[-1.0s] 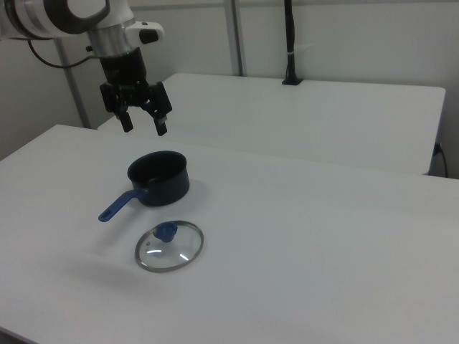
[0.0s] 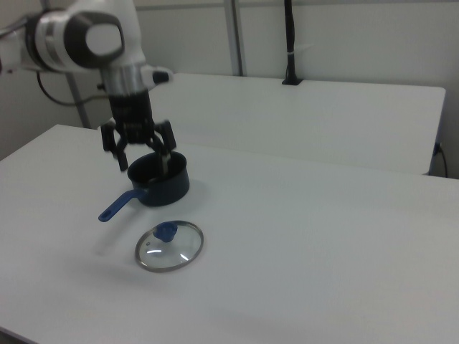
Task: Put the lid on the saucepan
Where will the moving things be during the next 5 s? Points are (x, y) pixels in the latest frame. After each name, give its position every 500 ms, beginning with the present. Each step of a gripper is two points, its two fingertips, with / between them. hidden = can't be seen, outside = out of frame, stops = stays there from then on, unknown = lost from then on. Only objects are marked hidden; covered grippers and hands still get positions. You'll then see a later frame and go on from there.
glass lid with blue knob: (169, 245) (169, 245) (169, 245) (170, 241) (173, 226) (162, 188) (151, 152) (152, 158) (152, 164) stops
robot gripper: (124, 170)/(165, 172) (141, 210)/(178, 211) (149, 232)/(182, 233) (151, 230)/(179, 231) (157, 216)/(181, 217) (148, 179)/(169, 180) (139, 144)/(157, 146) (138, 146)/(160, 149) (136, 147)/(163, 152) (138, 139)/(167, 144) (135, 133)/(167, 138)

